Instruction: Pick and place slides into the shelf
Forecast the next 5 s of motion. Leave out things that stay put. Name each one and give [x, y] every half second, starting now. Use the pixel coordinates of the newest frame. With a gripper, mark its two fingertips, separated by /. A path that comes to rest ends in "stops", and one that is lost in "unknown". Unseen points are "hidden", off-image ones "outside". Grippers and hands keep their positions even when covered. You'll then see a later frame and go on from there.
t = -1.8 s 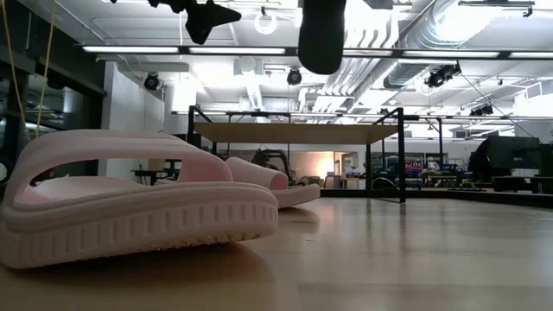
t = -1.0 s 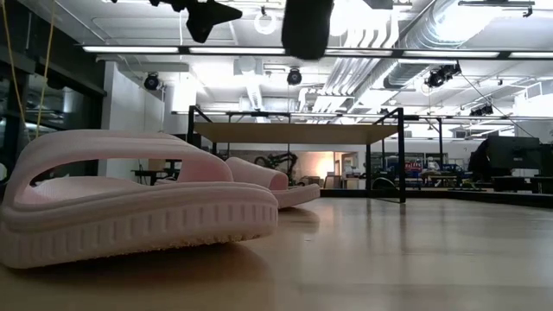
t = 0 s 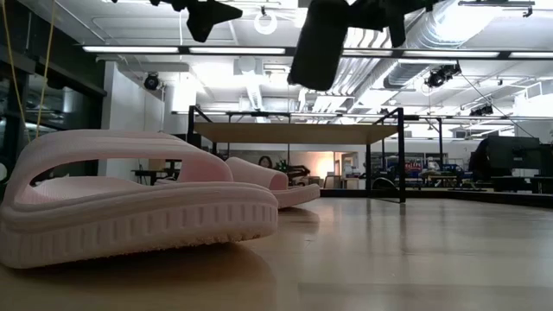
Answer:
black slide sandal: [319, 43] [313, 59] [307, 76] [305, 88] [306, 97] [309, 103] [311, 105] [313, 107] [313, 110] stops
robot's right gripper: [336, 20]/[336, 19] [324, 42]/[324, 40] [319, 60]/[319, 59] [318, 69]/[317, 68] [317, 84]/[317, 82] [323, 94]/[322, 93] [324, 98]/[323, 95] [327, 103]/[325, 98] [328, 103]/[324, 98] [331, 105]/[326, 101] [332, 107]/[327, 103]

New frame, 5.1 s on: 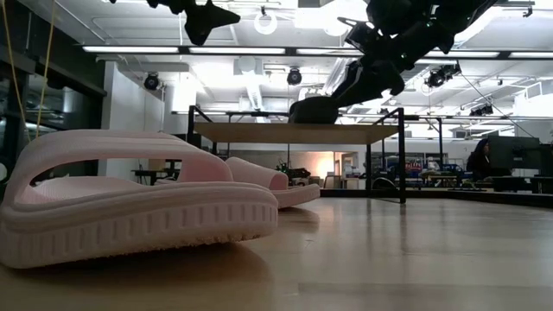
robot's left gripper: [239, 21]/outside [226, 43]/[220, 20] [188, 69]/[181, 40] [146, 80]/[139, 49] [96, 118]/[87, 85] [53, 140]/[45, 103] [32, 140]/[22, 99] [11, 149]/outside [5, 153]/outside outside outside
robot's right gripper: [332, 106]/[327, 102] [335, 88]/[330, 83] [329, 71]/[325, 65] [327, 58]/[323, 53] stops

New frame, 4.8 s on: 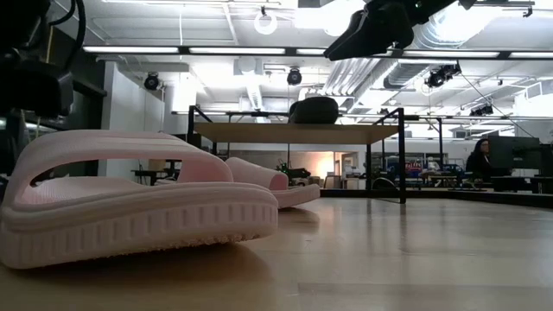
black slide sandal: hidden hidden hidden hidden hidden hidden [2, 150] [2, 117] [14, 24] [35, 0] hidden
robot's right gripper: [328, 58]/[324, 55] [328, 58]/[324, 55] [328, 58]/[324, 55] [328, 58]/[324, 55] [328, 57]/[324, 54] [328, 57]/[323, 54] [327, 55]/[322, 52] [327, 54]/[322, 52] [324, 42]/[318, 39] [323, 12]/[316, 4] outside

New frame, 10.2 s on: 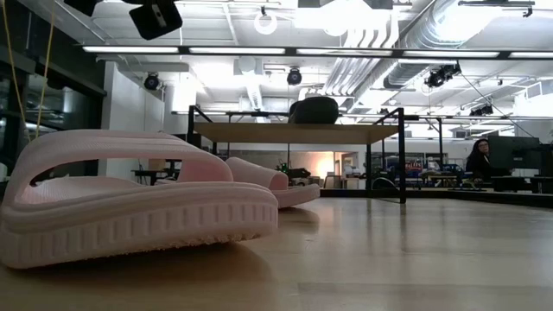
black slide sandal: hidden [183, 2] [196, 4] [228, 3] [264, 3] [283, 7] [300, 12] [325, 18] [339, 33] [345, 47] [350, 56]
robot's left gripper: outside outside [205, 27]/outside [206, 27]/[195, 0] [198, 26]/[186, 0] [199, 28]/[188, 3] [200, 29]/[189, 4] [201, 31]/[191, 7] stops
robot's right gripper: outside outside outside outside outside outside outside outside outside [356, 6]/[356, 6] [360, 22]/[360, 22]

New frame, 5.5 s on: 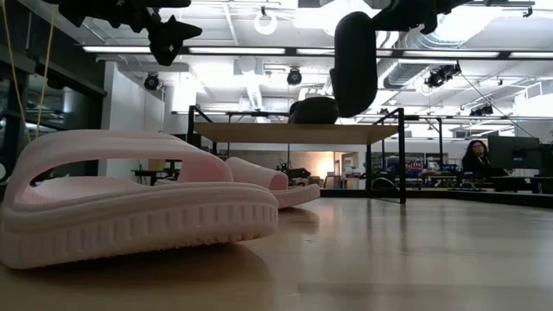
black slide sandal: [354, 65] [352, 63] [351, 61] [351, 64] [352, 69] [353, 75] [353, 76] [355, 81] [353, 84] [353, 90] [353, 96]
robot's left gripper: [202, 34]/[192, 11] [202, 34]/[192, 11] [203, 37]/[195, 15] [203, 36]/[195, 14] [203, 37]/[195, 16] [202, 41]/[195, 20] stops
robot's right gripper: [363, 28]/[363, 28] [362, 29]/[361, 28] [361, 29]/[361, 28] [362, 33]/[362, 33] [365, 33]/[365, 33] [366, 42]/[366, 42] [362, 39]/[361, 39] [365, 51]/[364, 50] [356, 53]/[356, 53] [362, 67]/[362, 67] [361, 72]/[361, 72]

